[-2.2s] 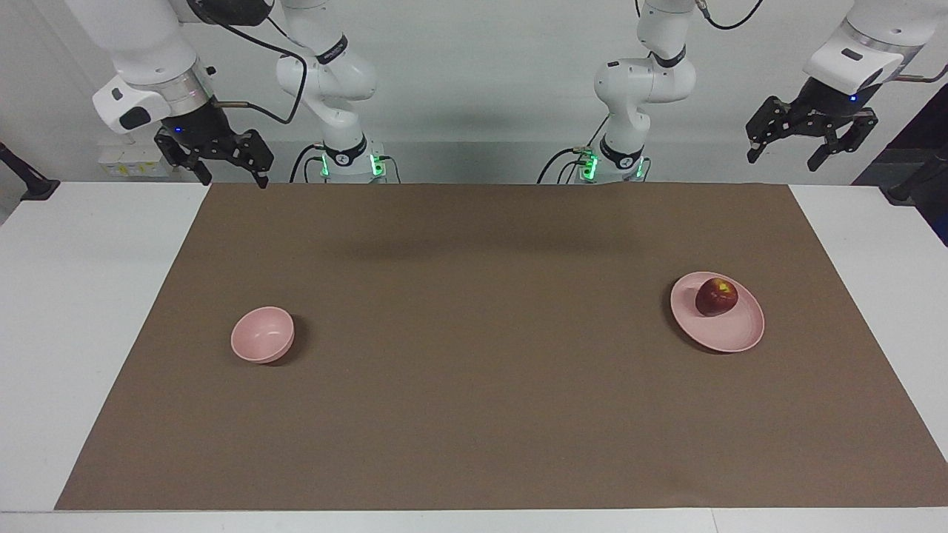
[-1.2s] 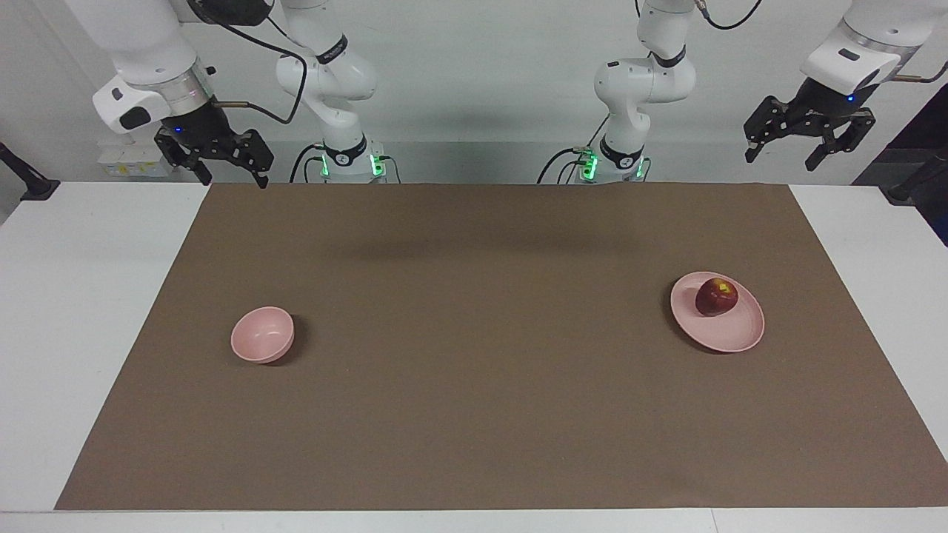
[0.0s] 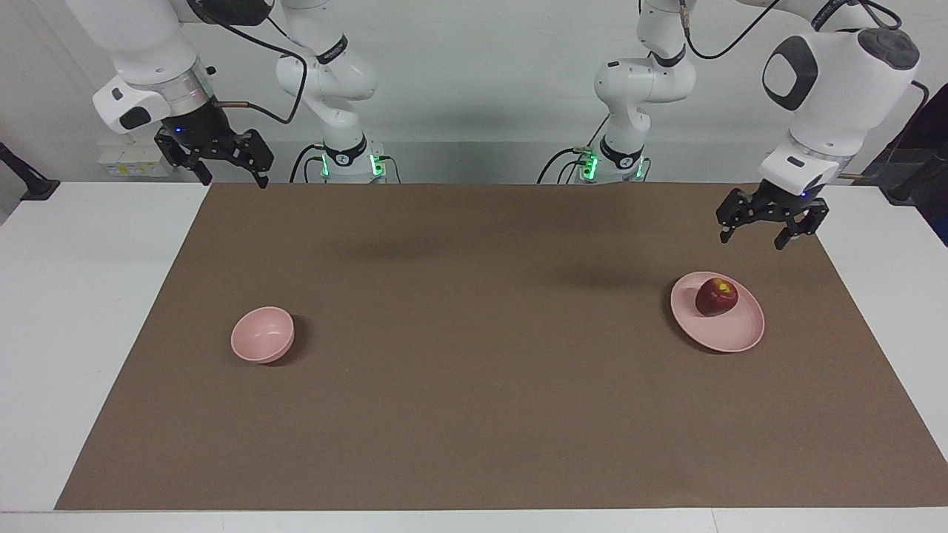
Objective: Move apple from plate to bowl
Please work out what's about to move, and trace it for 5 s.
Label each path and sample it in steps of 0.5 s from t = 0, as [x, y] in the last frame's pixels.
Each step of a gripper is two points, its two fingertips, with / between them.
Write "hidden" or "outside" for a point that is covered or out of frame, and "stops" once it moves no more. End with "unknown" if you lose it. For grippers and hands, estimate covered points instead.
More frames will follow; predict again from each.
red apple: [717, 298] [717, 298] [717, 298] [717, 298] [717, 298] [718, 296] [723, 294] [719, 292] [685, 288] [628, 280] [577, 265]
robot's left gripper: [726, 239]/[777, 245] [726, 273]/[774, 277] [736, 298]/[781, 300] [734, 306]/[778, 308] [714, 307]/[754, 309] [707, 305]/[739, 306] [710, 305]/[741, 306] [714, 294]/[748, 298] [671, 291]/[706, 297] [615, 282]/[647, 291] [564, 266]/[593, 278]

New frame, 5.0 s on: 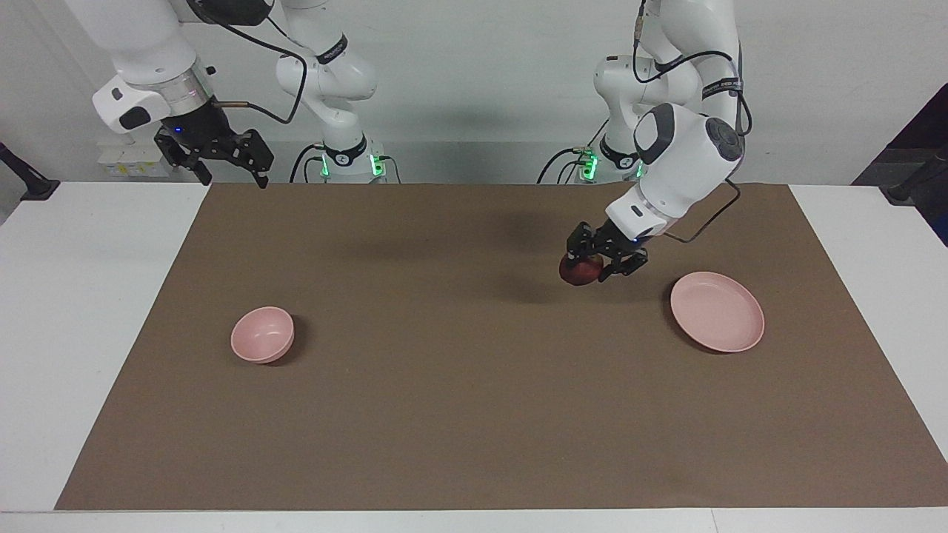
red apple: [581, 266] [537, 249] [511, 239] [487, 237] [480, 238] [488, 238] [498, 235] [500, 231] [501, 228] stops
robot's left gripper: [567, 267]/[596, 279] [522, 248]/[549, 262] [499, 236]/[527, 249] [474, 237]/[502, 250] [466, 235]/[494, 248] [481, 239]/[506, 251] [489, 234]/[514, 247] [493, 230]/[518, 243] [494, 227]/[519, 241] [493, 224]/[518, 238] [489, 221]/[515, 236]
robot's right gripper: [210, 181]/[263, 183] [210, 181]/[263, 183] [210, 181]/[263, 183] [210, 181]/[263, 183] [210, 180]/[263, 183] [218, 173]/[271, 176] [305, 187]/[343, 199] [386, 208]/[409, 232] [430, 210]/[444, 240] [456, 211]/[463, 246] [478, 207]/[484, 244]

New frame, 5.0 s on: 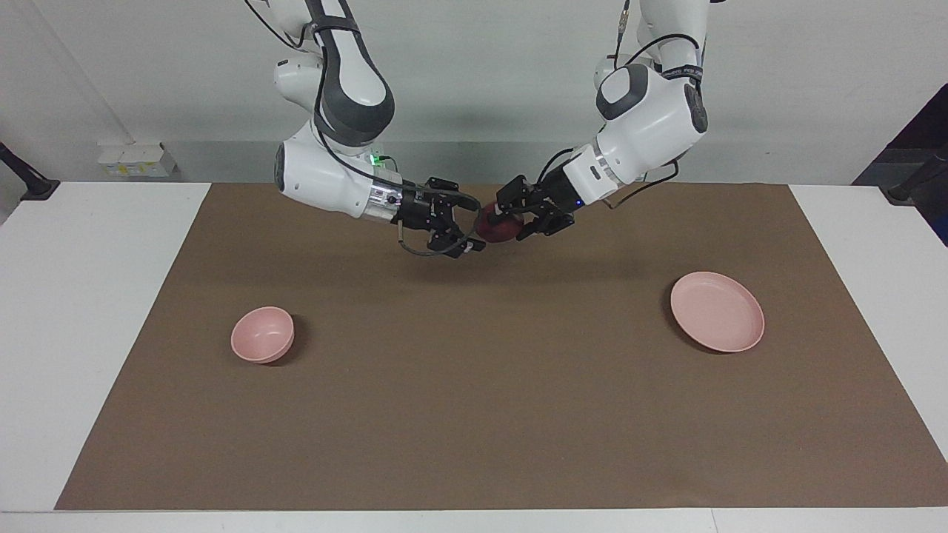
red apple: [498, 224] [496, 222] [496, 222] [496, 222] [498, 222] [484, 235] [448, 261] [394, 292] [309, 312] [257, 327] [260, 340]
robot's left gripper: [490, 221]/[515, 236] [486, 219]/[511, 234] [488, 221]/[513, 236] [488, 221]/[513, 236] [484, 216]/[514, 234] [489, 211]/[528, 232] [530, 234]/[575, 250] [605, 239]/[656, 253] [660, 205]/[714, 217] [687, 197]/[744, 206] [730, 195]/[787, 201]
robot's right gripper: [478, 208]/[483, 245] [487, 203]/[492, 241] [491, 207]/[495, 235] [491, 207]/[494, 235] [491, 206]/[495, 234] [485, 221]/[488, 247] [440, 246]/[445, 270] [384, 280]/[398, 301] [287, 303]/[310, 321] [239, 318]/[264, 333] [247, 331]/[277, 349]

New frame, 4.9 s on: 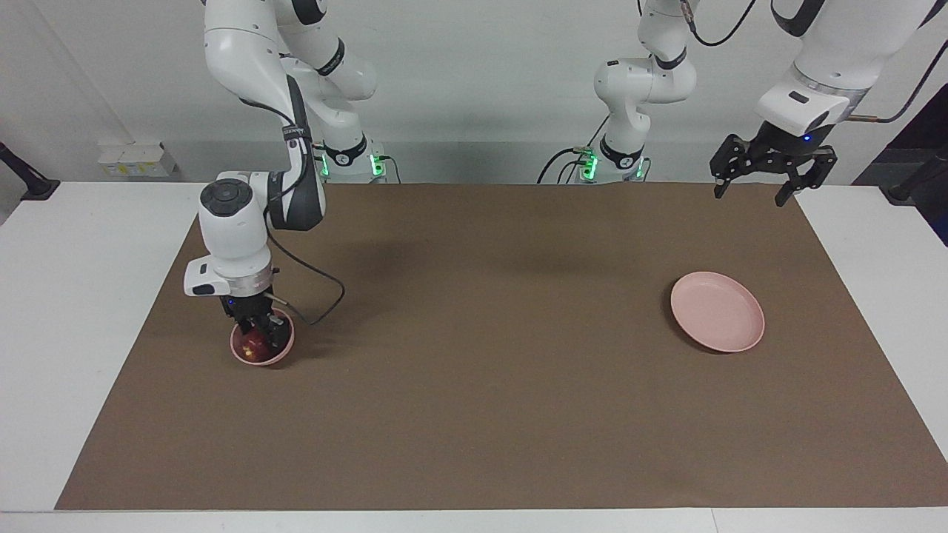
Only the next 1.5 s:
robot's left gripper: [721, 195]/[778, 202] [741, 192]/[795, 198] stops
robot's right gripper: [248, 333]/[274, 349] [238, 288]/[280, 304] [214, 213]/[265, 220] [218, 167]/[271, 172]

